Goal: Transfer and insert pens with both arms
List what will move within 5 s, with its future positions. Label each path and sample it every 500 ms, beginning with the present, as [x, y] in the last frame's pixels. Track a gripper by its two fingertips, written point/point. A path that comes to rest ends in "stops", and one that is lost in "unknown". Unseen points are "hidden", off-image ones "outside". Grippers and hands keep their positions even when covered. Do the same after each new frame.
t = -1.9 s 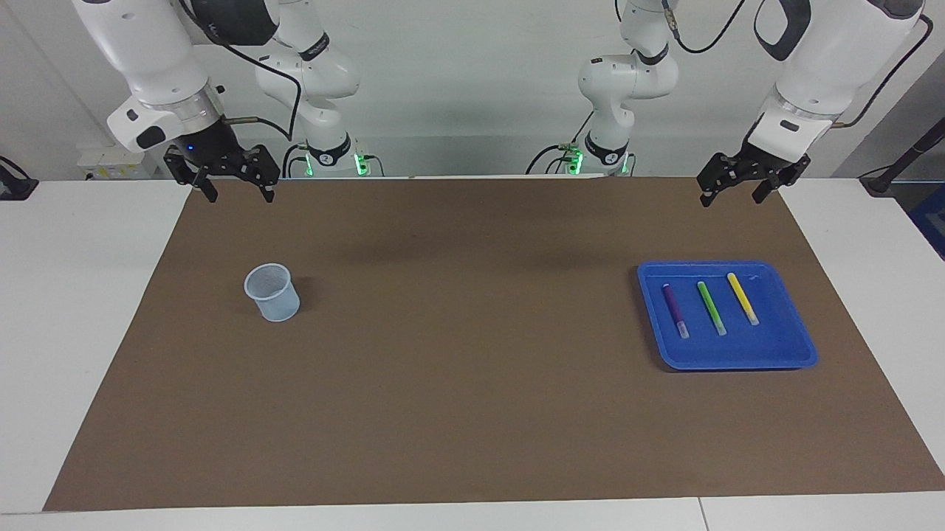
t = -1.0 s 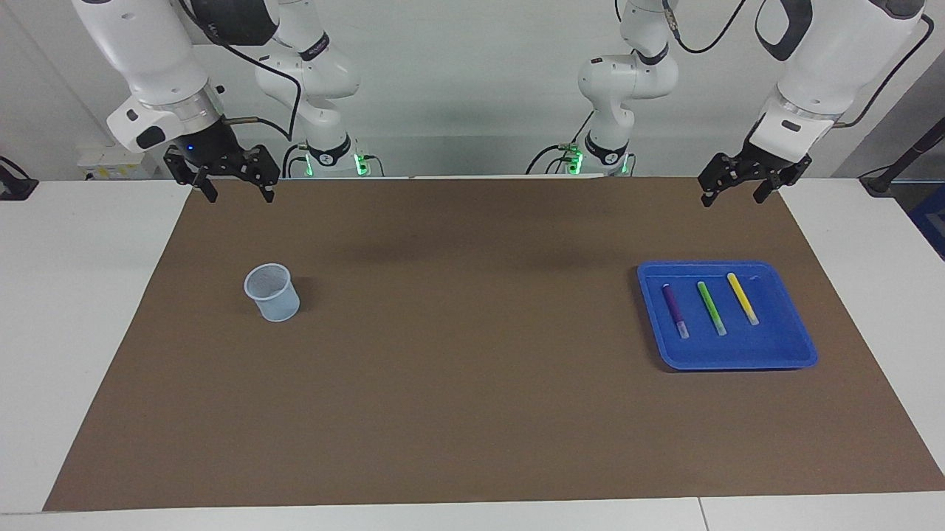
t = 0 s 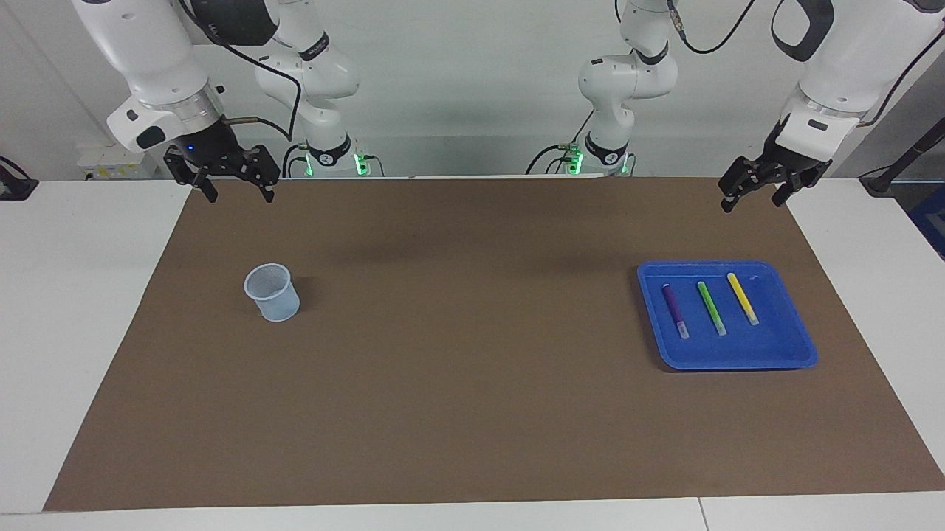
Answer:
purple pen: [675, 310] [675, 310] [675, 310] [675, 310] [675, 310] [675, 310] [675, 310] [676, 310] [678, 306] [686, 294] [689, 274]
robot's left gripper: [727, 208]/[775, 202] [721, 228]/[766, 221] [701, 249]/[743, 243] [684, 278]/[723, 273] [675, 300]/[709, 295] [668, 316]/[701, 311] [670, 322]/[693, 318] [677, 322]/[683, 321] [677, 321]/[683, 320] [687, 307]/[694, 306] [692, 286]/[698, 284]

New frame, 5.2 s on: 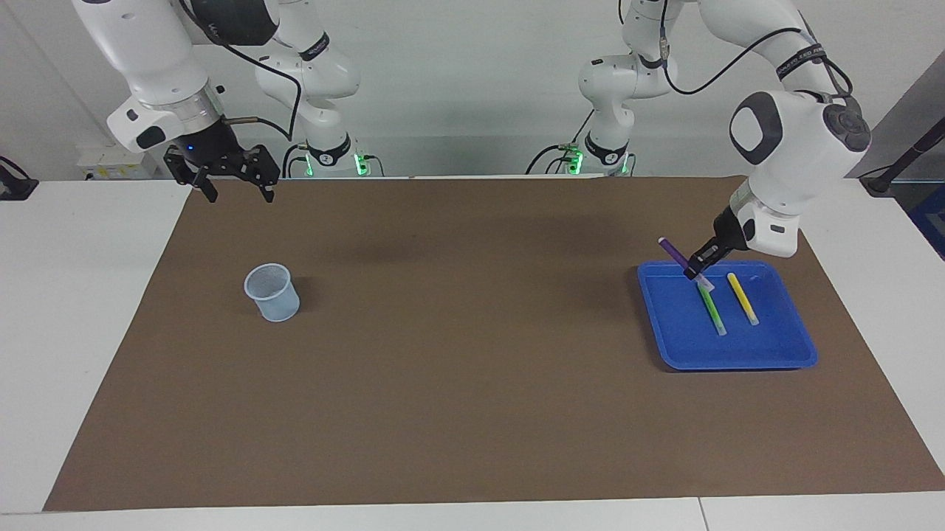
purple pen: [687, 264] [653, 242] [610, 220] [570, 203] [543, 197] [540, 193] [541, 191] stops
robot's left gripper: [690, 276]/[695, 272] [659, 253]/[660, 248] [618, 234]/[617, 229] [583, 212]/[582, 206] [545, 206]/[543, 200] [546, 204]/[545, 198] [549, 202]/[547, 196] stops
robot's right gripper: [216, 198]/[268, 199] [216, 198]/[268, 199] [232, 199]/[284, 197] [300, 209]/[348, 198] [398, 194]/[444, 183] [451, 194]/[490, 184] [506, 171]/[545, 161] [512, 185]/[547, 178] [528, 189]/[552, 184] stops

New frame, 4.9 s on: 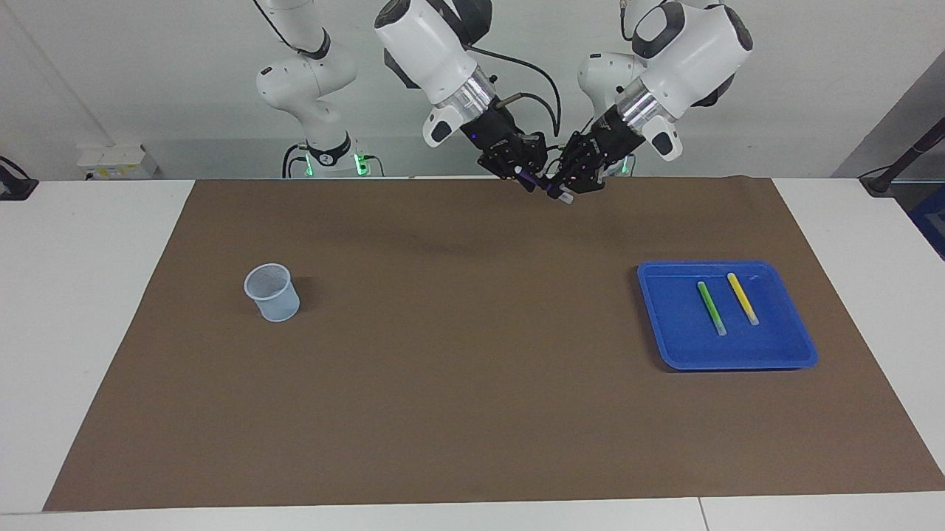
purple pen: [545, 186] [545, 186] [544, 185] [531, 189] [473, 208] [378, 231] [291, 250] [261, 265] [261, 273] [273, 292] [273, 292]
robot's left gripper: [551, 196]/[550, 190] [552, 196]/[551, 190] [553, 196]/[550, 189] [558, 204]/[551, 179] [573, 207]/[567, 183] [598, 197]/[611, 186] [655, 201]/[675, 198] [690, 223]/[712, 221] [702, 262]/[727, 258] [708, 288]/[732, 283] [702, 311]/[726, 308]
robot's right gripper: [534, 190]/[547, 187] [537, 189]/[545, 187] [537, 189]/[545, 187] [533, 189]/[541, 188] [467, 216]/[475, 214] [375, 238]/[384, 235] [272, 253]/[281, 249] [266, 271]/[275, 267] [258, 276]/[267, 271] [244, 279]/[282, 261] [260, 273]/[304, 254]

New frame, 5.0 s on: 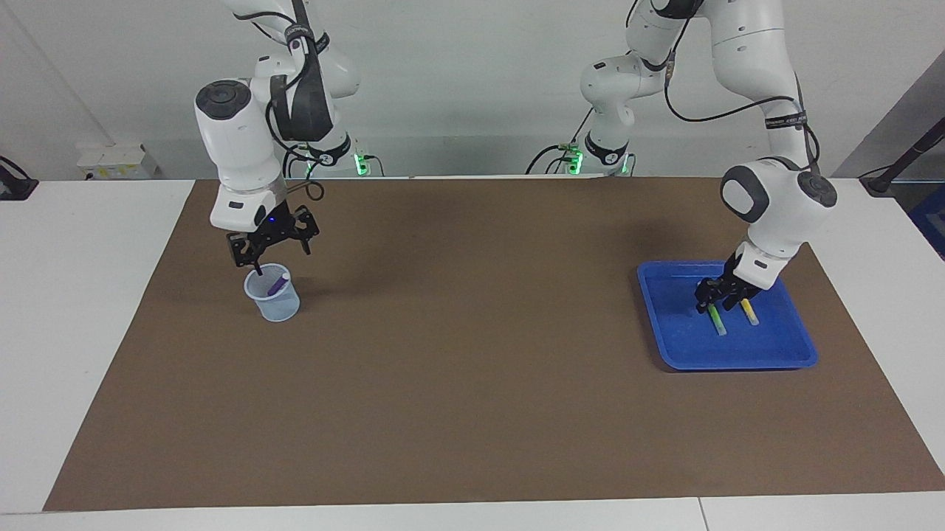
green pen: [712, 308] [711, 308] [710, 308] [709, 306] [714, 296] [702, 274] [683, 252] [657, 230] [628, 214] [612, 196] [595, 183]
robot's left gripper: [702, 311]/[726, 308] [704, 318]/[726, 315] [710, 319]/[717, 319] [709, 316]/[716, 316] [714, 307]/[720, 306] [716, 285]/[722, 283] [689, 263]/[693, 259] [665, 243]/[666, 238] [633, 227]/[632, 221] [620, 207]/[618, 200] [604, 197]/[602, 190]
robot's right gripper: [261, 273]/[305, 254] [280, 270]/[324, 252] [291, 267]/[335, 251] [306, 263]/[350, 249] [320, 258]/[361, 248] [365, 242]/[402, 237] [408, 233]/[440, 229] [468, 216]/[497, 214] [517, 190]/[547, 181] [549, 169]/[581, 154] [585, 182]/[614, 168]

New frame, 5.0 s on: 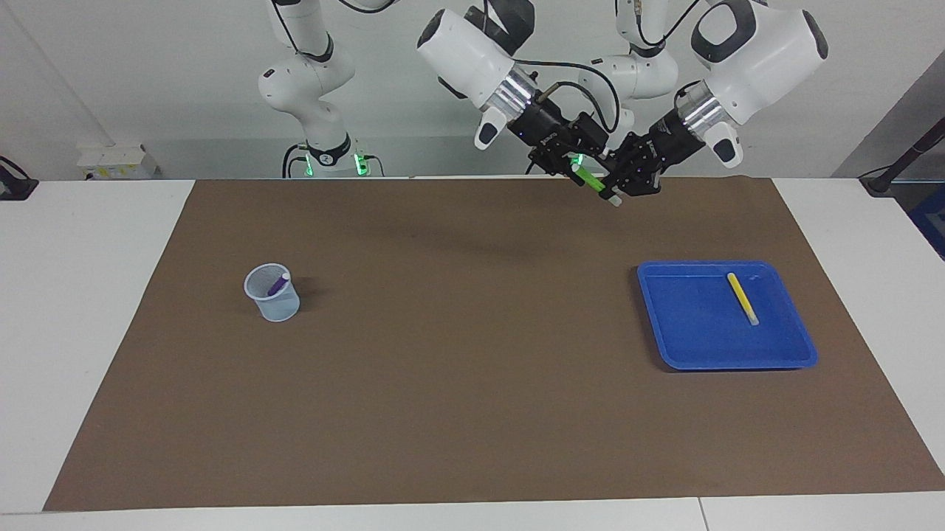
green pen: [595, 183] [595, 186] [597, 188] [598, 189] [598, 188] [595, 190] [586, 196] [534, 218] [441, 246] [326, 253] [265, 268]
robot's left gripper: [604, 197]/[602, 190] [601, 198]/[599, 192] [604, 200]/[602, 193] [606, 200]/[603, 194] [604, 201]/[601, 192] [607, 207]/[599, 184] [617, 210]/[608, 185] [644, 196]/[648, 182] [671, 189]/[689, 183] [712, 197]/[735, 195] [731, 238]/[754, 236]
robot's right gripper: [585, 182]/[614, 168] [591, 187]/[616, 177] [595, 191]/[608, 185] [597, 192]/[605, 189] [597, 191]/[606, 188] [597, 191]/[605, 187] [584, 200]/[593, 196] [532, 222]/[542, 218] [435, 252]/[445, 248] [318, 257]/[328, 252] [260, 268]/[270, 262]

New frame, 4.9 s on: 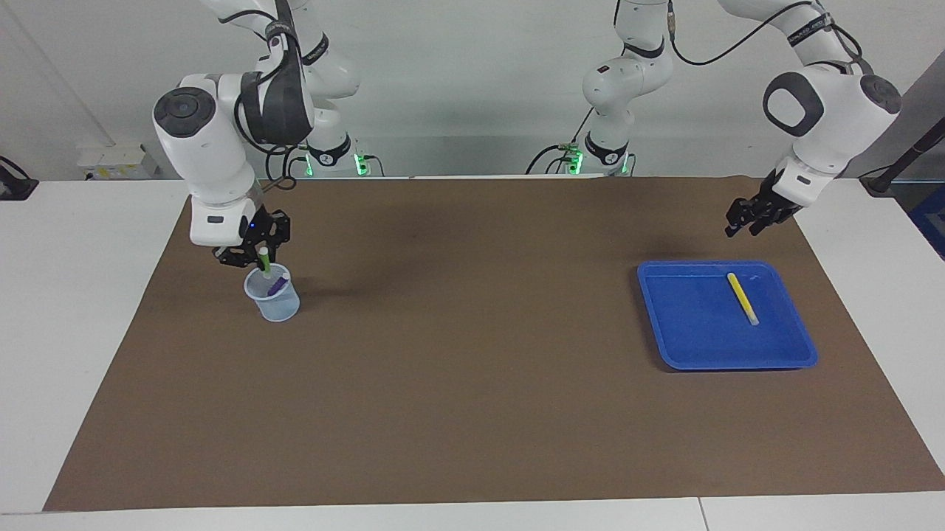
green pen: [266, 267] [263, 272] [267, 281] [275, 296] stops
yellow pen: [743, 298] [743, 298] [743, 298] [743, 298] [744, 299] [744, 296] [739, 278] [715, 253] [686, 232] [636, 210] [611, 196]
robot's left gripper: [730, 233]/[753, 231] [735, 265]/[758, 263] [745, 284]/[769, 282] [737, 305]/[760, 303] [744, 307]/[752, 307] [744, 305]/[751, 305] [748, 288]/[755, 287] [718, 263]/[722, 259] [692, 243]/[693, 238] [639, 220]/[638, 214] [612, 205]/[610, 199]
robot's right gripper: [262, 267]/[272, 261] [261, 268]/[270, 262] [252, 275]/[270, 264] [241, 276]/[282, 254] [276, 269]/[319, 249] [309, 261]/[352, 246] [332, 254]/[374, 243] [342, 251]/[383, 242] [357, 245]/[396, 239] [411, 232]/[446, 226] [476, 203]/[512, 194]

